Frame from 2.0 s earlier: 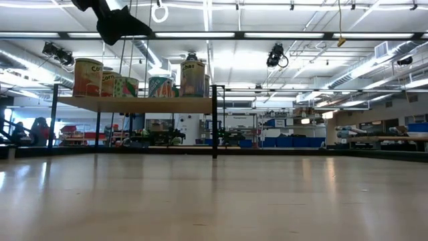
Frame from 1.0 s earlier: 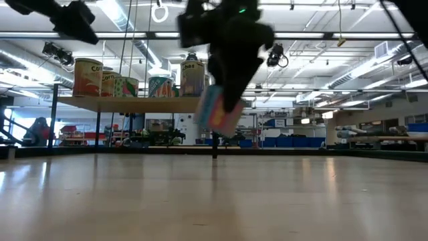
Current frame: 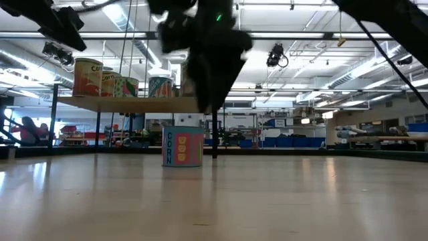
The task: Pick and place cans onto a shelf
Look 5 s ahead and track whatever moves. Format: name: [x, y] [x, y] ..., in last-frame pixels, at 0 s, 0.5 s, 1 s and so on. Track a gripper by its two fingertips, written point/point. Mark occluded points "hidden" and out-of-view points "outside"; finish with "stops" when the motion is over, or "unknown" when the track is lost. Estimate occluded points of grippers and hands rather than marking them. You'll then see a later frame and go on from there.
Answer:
blue and pink corn can: [183, 147] [183, 147] [183, 147] [182, 147] [182, 147] [176, 48] [148, 21] [145, 55] [143, 83] [144, 91] [144, 92]
robot's left gripper: [84, 48]/[60, 28] [110, 67]/[94, 50] [162, 118]/[155, 112] [189, 134]/[183, 133] [188, 141]/[184, 141] [181, 55]/[178, 44] [146, 22]/[152, 16] [145, 62]/[152, 60] [142, 83]/[149, 83] [140, 89]/[147, 88] [141, 92]/[148, 90]
robot's right gripper: [212, 116]/[199, 118] [256, 30]/[246, 45] [285, 48]/[277, 60] [294, 71]/[284, 79] [292, 68]/[282, 78] [286, 65]/[278, 76] [280, 62]/[273, 74] stops

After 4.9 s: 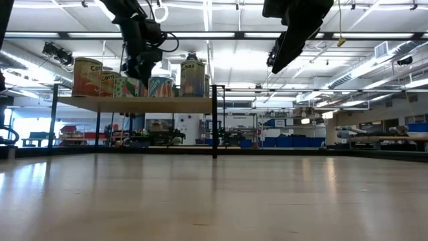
robot's left gripper: [141, 90]/[148, 88] [138, 94]/[144, 92] [138, 94]/[145, 92] [137, 94]/[143, 93] [136, 94]/[143, 93] [136, 80]/[143, 78] [158, 11]/outside [150, 12]/outside [147, 21]/[132, 2] [113, 21]/[91, 3] [109, 39]/[89, 25]
robot's right gripper: [279, 60]/[273, 73] [278, 59]/[273, 73] [279, 59]/[274, 73] [279, 59]/[274, 73] [279, 58]/[274, 73] [277, 57]/[271, 72] [221, 24]/[220, 34] [247, 12]/[246, 20] [267, 19]/[265, 27] [308, 19]/[304, 28] [336, 40]/[329, 48]

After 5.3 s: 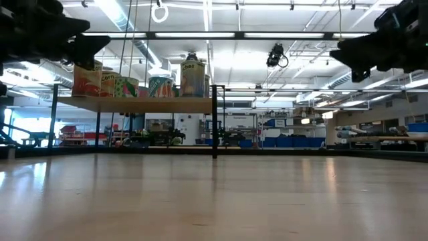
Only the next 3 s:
robot's left gripper: [109, 38]/[89, 24] [109, 52]/[89, 38] stops
robot's right gripper: [337, 47]/[330, 55] [341, 58]/[332, 65] stops

